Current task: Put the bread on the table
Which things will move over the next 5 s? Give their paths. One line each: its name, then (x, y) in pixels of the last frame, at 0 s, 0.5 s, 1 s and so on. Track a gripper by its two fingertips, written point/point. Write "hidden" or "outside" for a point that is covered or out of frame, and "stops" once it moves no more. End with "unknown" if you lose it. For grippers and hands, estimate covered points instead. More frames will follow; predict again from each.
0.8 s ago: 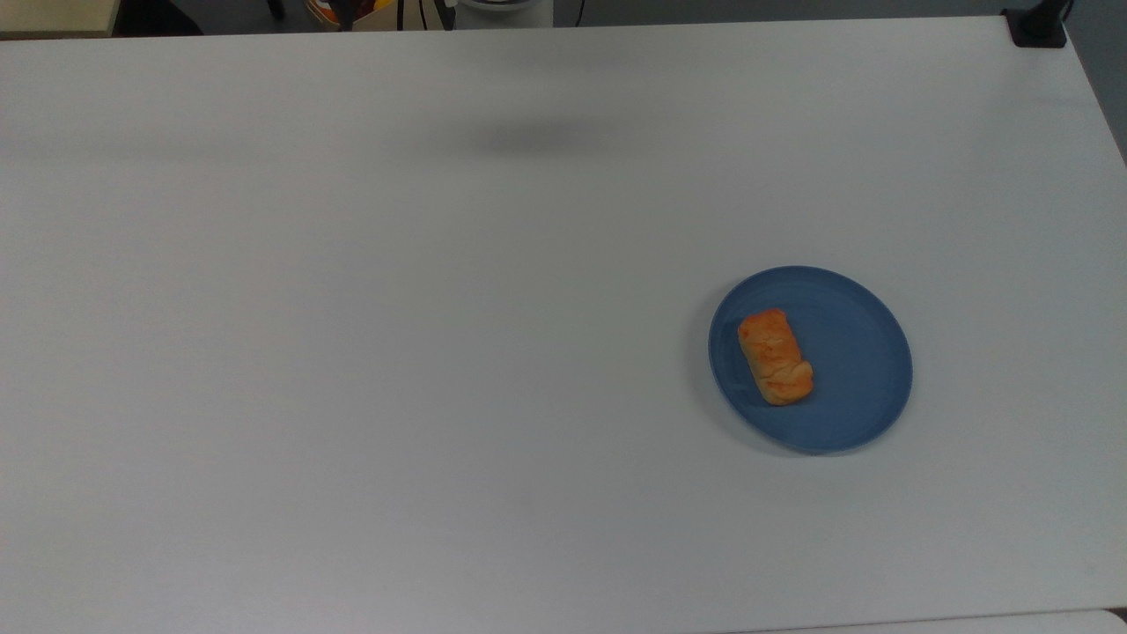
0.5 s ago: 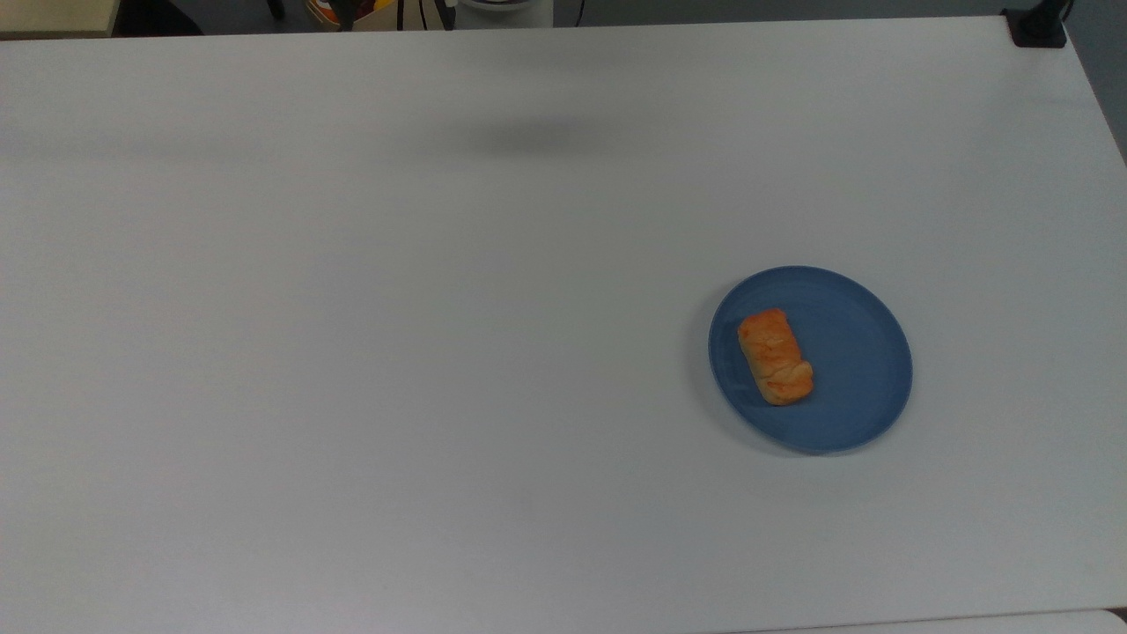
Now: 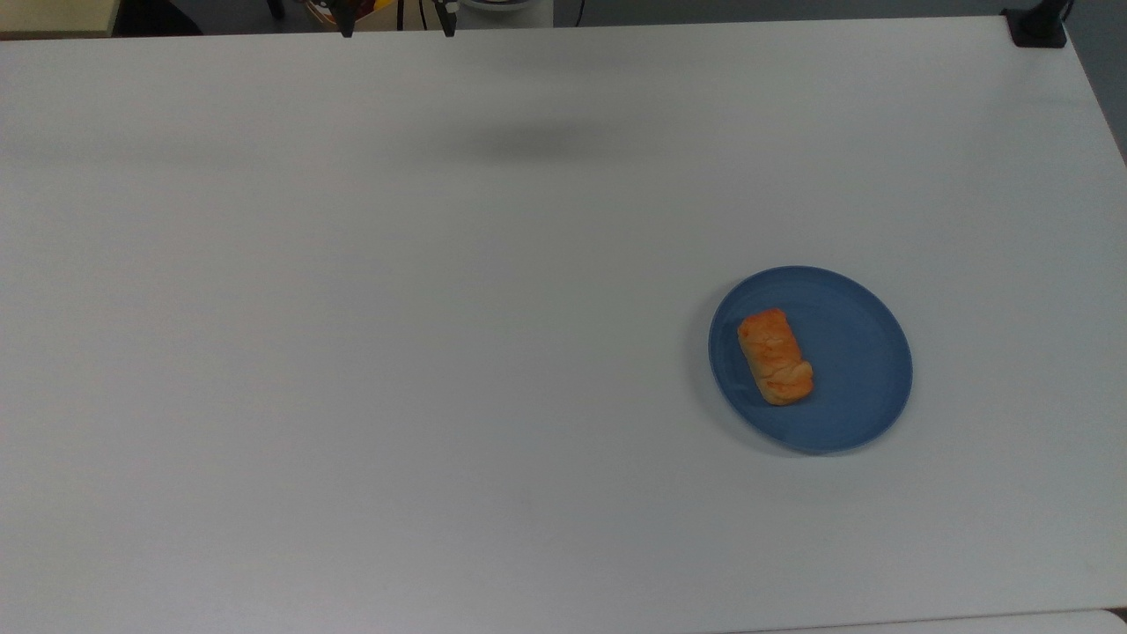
golden brown bread: (775, 358) (775, 358) (775, 358) (775, 358) (775, 358) (775, 358) (775, 358) (775, 360) (776, 362) (791, 347) (719, 319)
gripper: (353, 32)/(446, 32) (356, 40)/(448, 40) (408, 85)/(502, 78) (548, 200)/(645, 193) (675, 291)/(768, 287) (719, 336)/(802, 332) (734, 348)/(814, 342) (738, 364)/(795, 360) (764, 365)/(784, 364) (788, 350)/(800, 349) (715, 323)/(728, 323)

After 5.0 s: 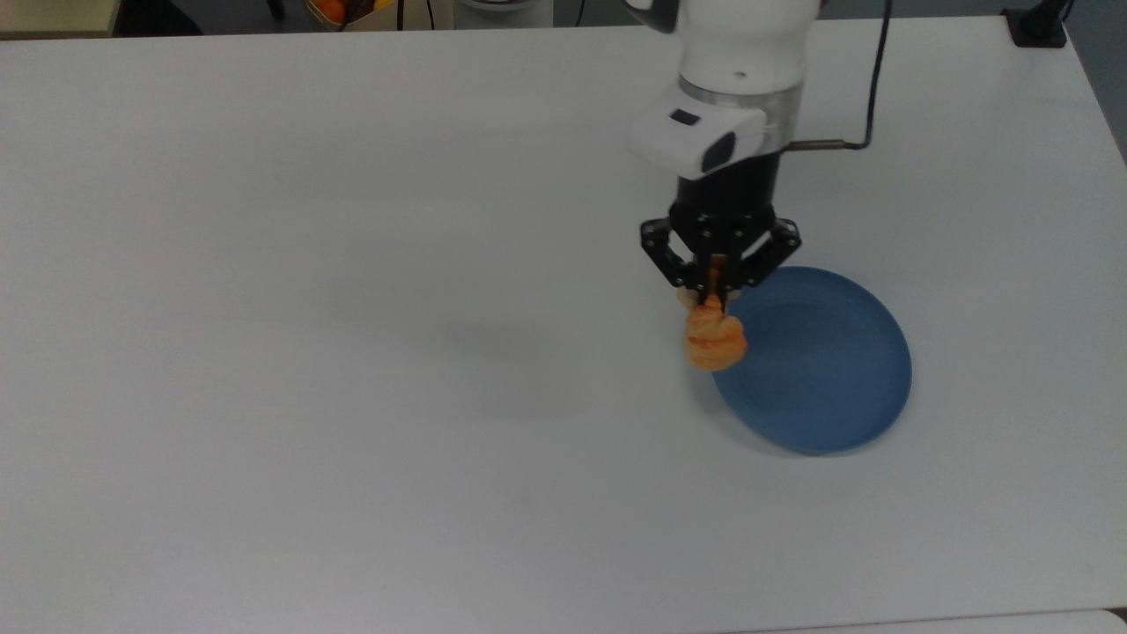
golden brown bread: (711, 317) (573, 314) (362, 317) (223, 325) (144, 341) (136, 358) stops
gripper: (706, 319)/(719, 319) (567, 313)/(580, 314) (360, 318)/(373, 319) (191, 318)/(203, 320) (136, 345)/(147, 348) (131, 357)/(141, 359) (102, 346)/(163, 359) (94, 341)/(173, 358) (59, 328)/(141, 348) (127, 236)/(212, 258) (286, 93)/(378, 110)

